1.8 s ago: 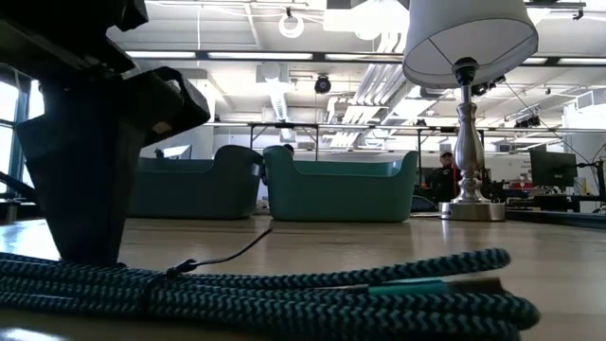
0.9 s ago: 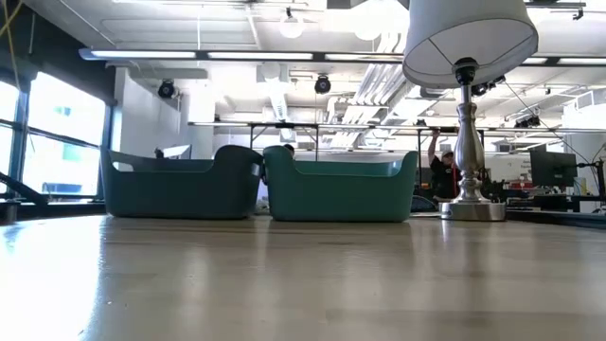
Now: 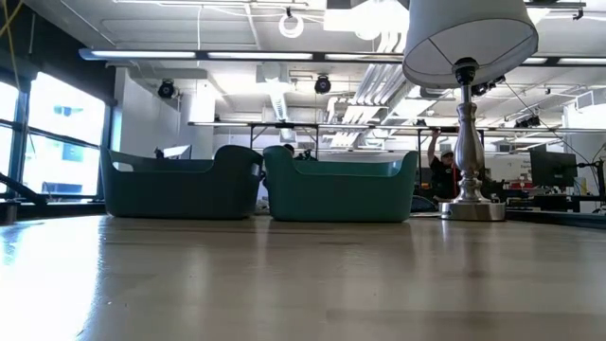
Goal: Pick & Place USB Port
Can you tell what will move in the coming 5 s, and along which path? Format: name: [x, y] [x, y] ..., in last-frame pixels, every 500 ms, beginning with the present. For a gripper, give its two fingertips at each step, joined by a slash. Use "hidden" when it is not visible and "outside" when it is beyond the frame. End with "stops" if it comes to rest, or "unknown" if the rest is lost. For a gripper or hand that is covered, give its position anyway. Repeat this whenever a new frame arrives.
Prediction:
teal braided USB cable: hidden hidden hidden hidden hidden hidden [350, 16] [353, 54] hidden hidden hidden
robot's right gripper: outside outside outside outside outside outside outside [347, 54]/[348, 54] [345, 91]/[352, 94] [307, 11]/[314, 28] outside

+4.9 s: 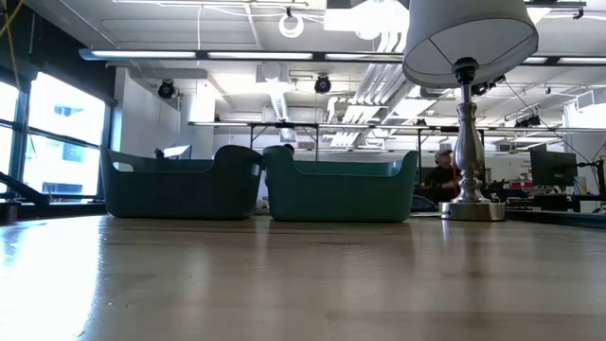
robot's left gripper: outside outside outside [133, 23]/[133, 23] [134, 39]/[134, 39] [133, 39]/[133, 39] [129, 30]/[129, 30] outside outside [76, 23]/[76, 23] [123, 50]/[123, 50]
robot's right gripper: outside outside outside [477, 3]/[477, 3] [461, 71]/[461, 71] [459, 110]/[459, 110] [459, 119]/[459, 119] stops

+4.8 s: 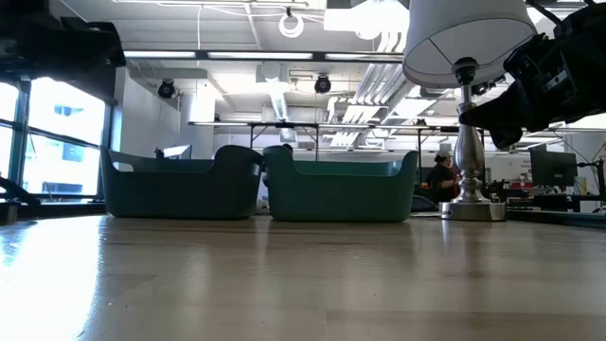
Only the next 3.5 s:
robot's left gripper: [109, 41]/[109, 41] [132, 52]/[132, 52] [148, 63]/[148, 63] stops

